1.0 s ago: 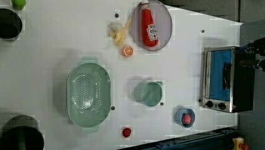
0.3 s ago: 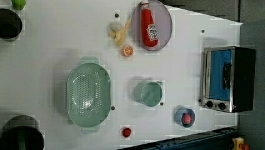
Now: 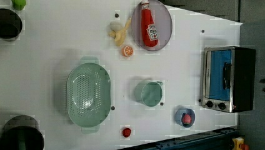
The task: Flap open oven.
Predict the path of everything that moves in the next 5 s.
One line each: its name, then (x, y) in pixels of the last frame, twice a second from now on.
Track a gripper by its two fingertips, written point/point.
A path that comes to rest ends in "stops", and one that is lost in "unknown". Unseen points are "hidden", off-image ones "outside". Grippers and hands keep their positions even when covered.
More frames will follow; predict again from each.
blue oven door with black handle: (219, 75) (219, 75) (219, 75) (219, 75) (219, 75) (219, 75) (219, 75) (215, 75) (204, 75) (198, 74) (198, 74)
robot gripper: (263, 90)/(260, 82) (244, 94)/(241, 90) (240, 92)/(239, 89) (237, 85)/(237, 83) (234, 79)/(234, 77) (231, 78)/(231, 77) (227, 77)/(227, 76) (219, 76)/(219, 74) (197, 75)/(197, 73) (189, 75)/(189, 73) (189, 71)/(189, 69)

